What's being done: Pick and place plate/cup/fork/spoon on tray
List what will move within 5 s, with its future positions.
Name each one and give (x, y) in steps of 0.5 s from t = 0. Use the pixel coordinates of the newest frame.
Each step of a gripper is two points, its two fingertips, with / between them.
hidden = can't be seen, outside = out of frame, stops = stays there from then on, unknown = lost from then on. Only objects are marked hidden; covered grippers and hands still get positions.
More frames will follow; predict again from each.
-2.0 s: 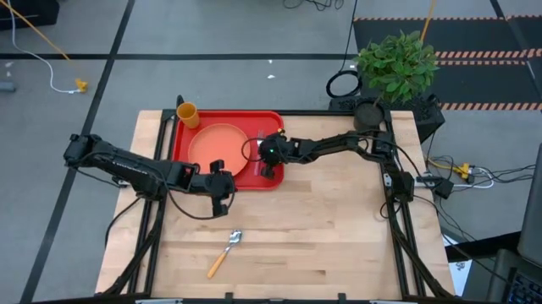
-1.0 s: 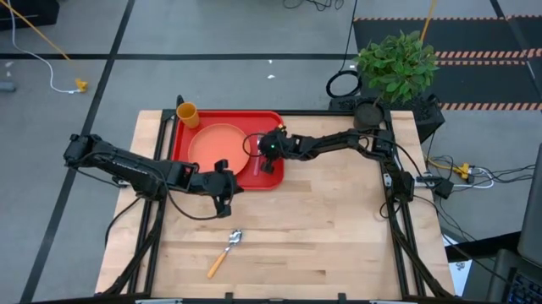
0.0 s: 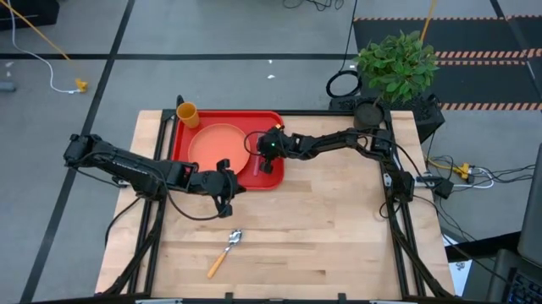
spoon with orange handle: (225, 253) (225, 253) (225, 253) (225, 253) (225, 253) (225, 253) (226, 252) (232, 243) (238, 235) (244, 230) (253, 216)
robot's left gripper: (246, 190)/(246, 191) (247, 190)/(247, 191) (248, 191)/(248, 192) (236, 237)/(236, 240) (220, 249)/(222, 261) (226, 242)/(229, 254) (227, 245)/(228, 251) (235, 239)/(235, 240) (240, 235)/(240, 235) (246, 232)/(246, 232) (255, 219)/(255, 219)
robot's right gripper: (258, 150)/(258, 150) (256, 155)/(256, 155) (255, 155)/(255, 154) (282, 165)/(282, 165) (292, 168)/(293, 168) (289, 166)/(289, 165) (289, 168)/(289, 167) (288, 167)/(288, 167) (287, 167)/(287, 167) (288, 164)/(288, 164) (289, 171)/(289, 171)

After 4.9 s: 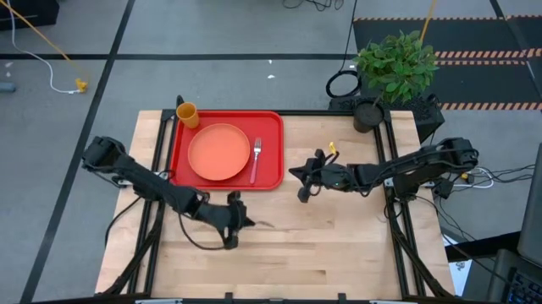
spoon with orange handle: (250, 225) (263, 177) (279, 171) (280, 172) (281, 173) (281, 174) (285, 165) (285, 165) (285, 165) (284, 162) (280, 154)
robot's left gripper: (254, 225)/(254, 225) (268, 179)/(268, 179) (283, 168)/(283, 168) (284, 168)/(284, 168) (284, 172)/(284, 172) (285, 173)/(285, 173) (280, 172)/(281, 176) (279, 170)/(281, 179) (284, 160)/(286, 173) (287, 163)/(288, 166) (283, 153)/(283, 154)
robot's right gripper: (289, 170)/(289, 169) (290, 178)/(291, 175) (274, 180)/(275, 172) (274, 178)/(274, 174) (273, 182)/(272, 179) (271, 182)/(271, 181) (278, 176)/(278, 175) (279, 176)/(279, 175) (279, 176)/(279, 175) (280, 177)/(280, 176) (284, 172)/(286, 165)

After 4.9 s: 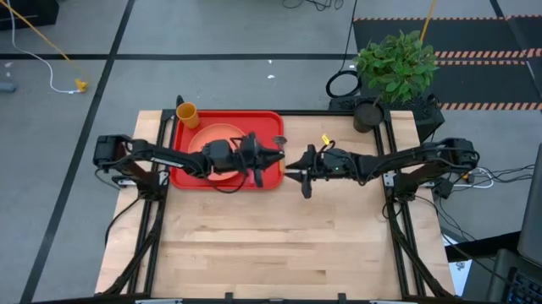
spoon with orange handle: (280, 154) (280, 154) (279, 155) (278, 149) (268, 150) (266, 154) (271, 155) stops
robot's left gripper: (284, 155)/(285, 156) (285, 154)/(285, 156) (284, 154)/(284, 156) (263, 149)/(265, 158) (238, 150)/(239, 159) (240, 158)/(240, 167) (241, 163)/(240, 173) stops
robot's right gripper: (283, 174)/(284, 169) (283, 172)/(284, 165) (283, 167)/(283, 166) (283, 168)/(283, 168) (268, 170)/(269, 170) (264, 174)/(265, 174) (270, 178)/(271, 178) (271, 176)/(272, 177) (270, 176)/(273, 177) (268, 178)/(272, 179) (270, 172)/(274, 173)

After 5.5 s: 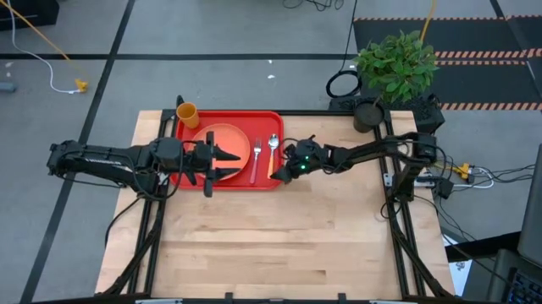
robot's left gripper: (241, 159)/(241, 170) (240, 160)/(240, 167) (241, 172)/(241, 172) (240, 170)/(241, 171) (235, 175)/(235, 176) (229, 183)/(229, 184) (227, 185)/(227, 185) (225, 184)/(225, 184) (224, 182)/(224, 183) stops
robot's right gripper: (270, 177)/(272, 175) (283, 171)/(283, 170) (311, 171)/(311, 171) (324, 175)/(324, 175) (328, 180)/(328, 180) (331, 180)/(331, 180) (334, 179)/(334, 179) (340, 176)/(340, 176) stops

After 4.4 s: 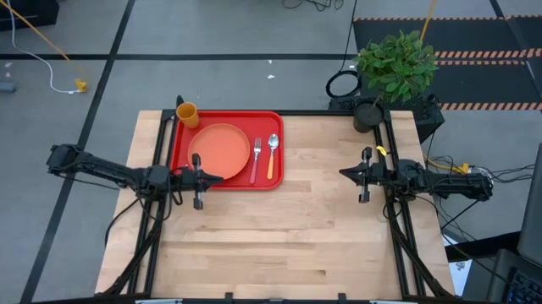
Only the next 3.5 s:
robot's left gripper: (224, 180)/(224, 181) (224, 180)/(224, 180) (217, 178)/(217, 178) (213, 176)/(213, 176) stops

